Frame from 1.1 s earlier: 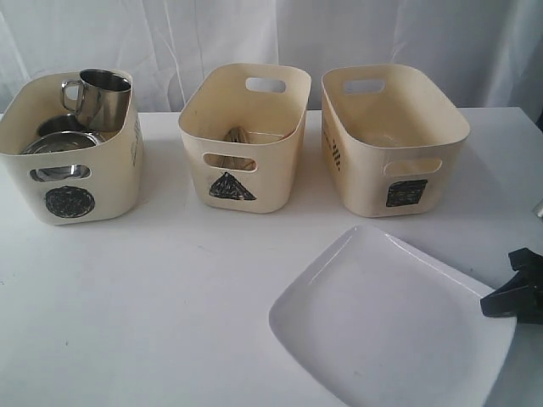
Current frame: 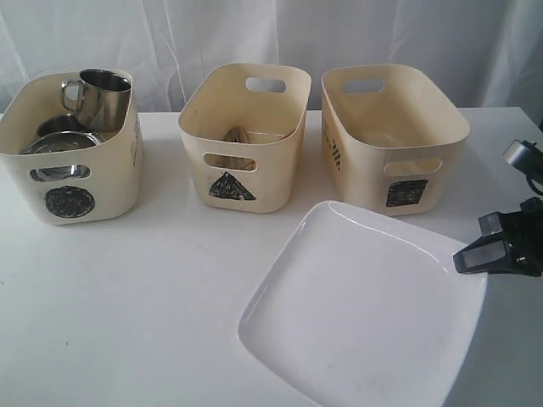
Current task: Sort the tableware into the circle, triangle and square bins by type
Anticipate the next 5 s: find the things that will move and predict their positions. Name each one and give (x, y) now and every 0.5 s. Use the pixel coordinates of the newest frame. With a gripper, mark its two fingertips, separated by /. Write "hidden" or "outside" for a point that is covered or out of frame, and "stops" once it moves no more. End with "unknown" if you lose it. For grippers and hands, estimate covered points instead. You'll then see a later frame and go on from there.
white square plate: (364, 308) (361, 307) (349, 258) (330, 175) (336, 72) (429, 2) (462, 14) (435, 43) (422, 56) (413, 85) (408, 111)
black gripper: (455, 262)/(459, 268) (451, 258)/(455, 264) (447, 212)/(451, 218) (443, 133)/(447, 139) (456, 47)/(461, 53) outside outside (495, 0)/(501, 3) (466, 3)/(472, 5) (460, 6)/(484, 15) outside

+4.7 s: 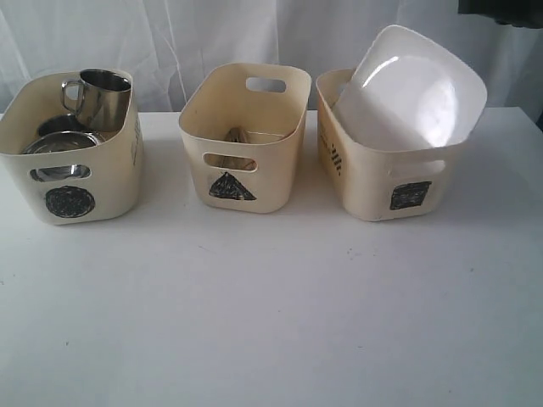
white square plate: (409, 103) (407, 116) stops

